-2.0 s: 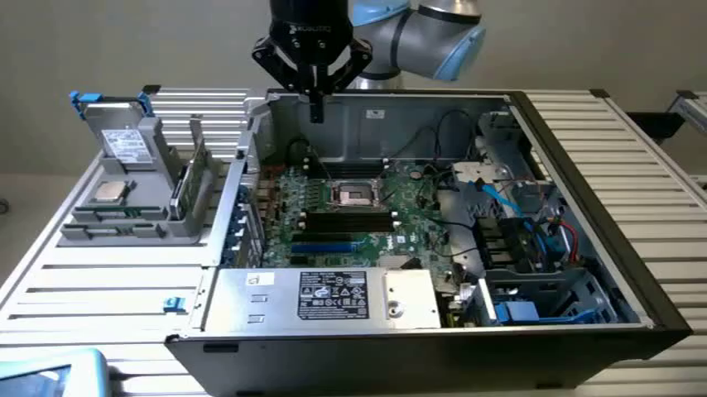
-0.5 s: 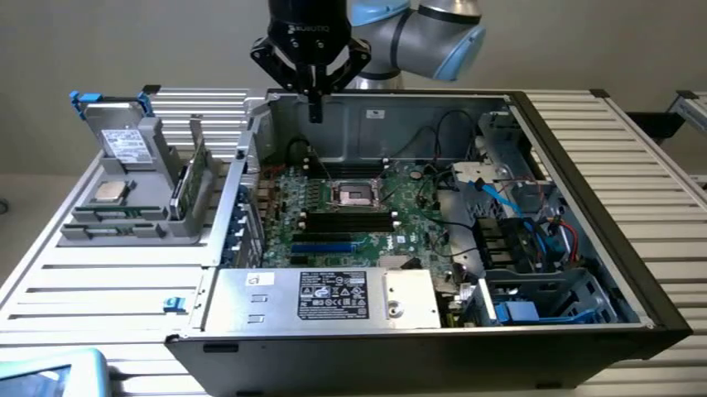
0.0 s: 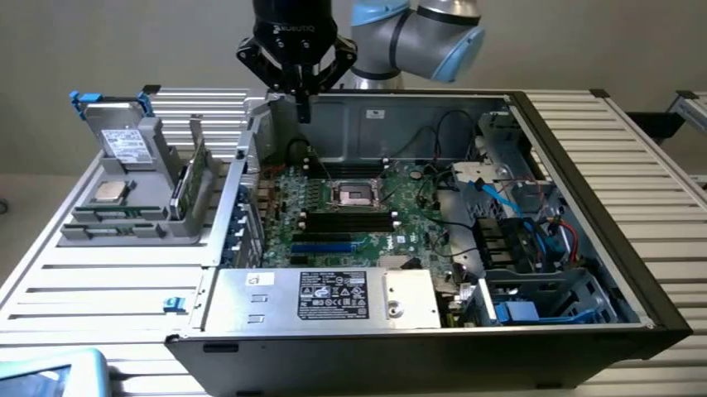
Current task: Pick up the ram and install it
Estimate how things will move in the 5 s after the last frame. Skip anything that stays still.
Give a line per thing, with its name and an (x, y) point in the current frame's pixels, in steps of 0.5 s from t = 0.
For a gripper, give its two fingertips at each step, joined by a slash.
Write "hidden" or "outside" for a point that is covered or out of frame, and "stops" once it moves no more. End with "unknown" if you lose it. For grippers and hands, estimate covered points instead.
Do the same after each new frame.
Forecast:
gripper: (305, 117)/(305, 117) (287, 117)/(287, 117) (269, 117)/(268, 117) (250, 118)/(250, 118) (231, 118)/(231, 118) (213, 118)/(212, 118) (194, 118)/(194, 118) (176, 118)/(175, 118) (157, 118)/(157, 118) (139, 117)/(139, 117) (122, 115)/(121, 115)

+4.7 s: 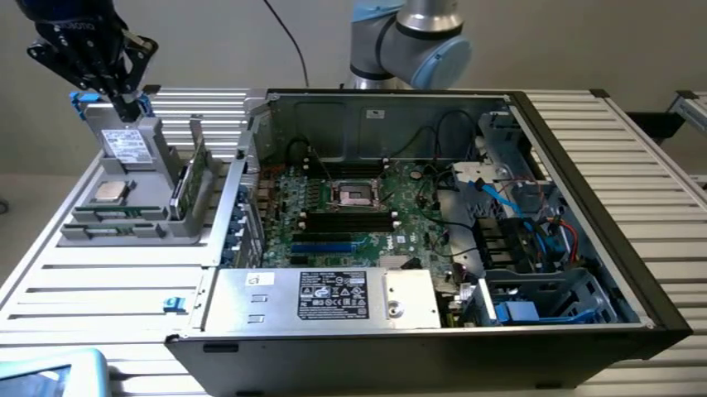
gripper: (132, 116)/(132, 116) (115, 114)/(115, 114) (99, 112)/(98, 112) (85, 111)/(84, 111) (74, 110)/(74, 110) stops

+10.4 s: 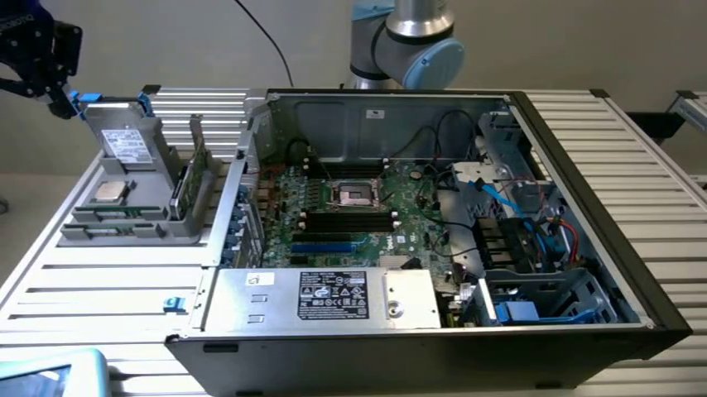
gripper: (65, 114)/(64, 114) (64, 115)/(64, 115) (64, 115)/(63, 115) (63, 115)/(63, 116) (62, 116)/(62, 116) (63, 116)/(62, 117) (68, 111)/(57, 121) (70, 110)/(55, 126) (71, 115)/(58, 130) (74, 120)/(60, 135) (77, 126)/(64, 141)

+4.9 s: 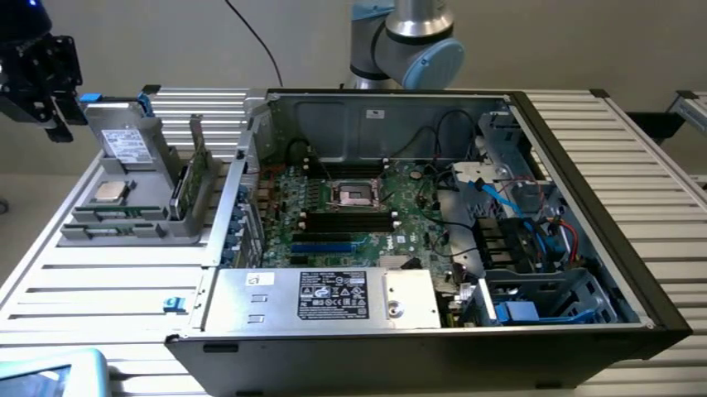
gripper: (76, 124)/(63, 140) (77, 130)/(63, 145) (81, 136)/(68, 151) (88, 141)/(75, 157) (91, 147)/(78, 163) (92, 152)/(80, 168) (94, 158)/(82, 174) (97, 164)/(85, 180) (98, 171)/(86, 188) (102, 178)/(90, 194) (105, 183)/(94, 199)

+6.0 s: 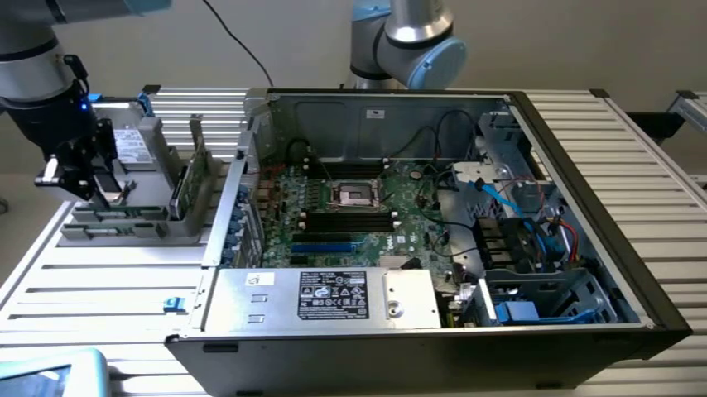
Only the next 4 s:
gripper: (112, 192)/(102, 209) (114, 197)/(104, 214) (117, 202)/(107, 219) (119, 206)/(109, 223) (122, 210)/(112, 227) (124, 214)/(115, 231) (125, 217)/(116, 234) stops

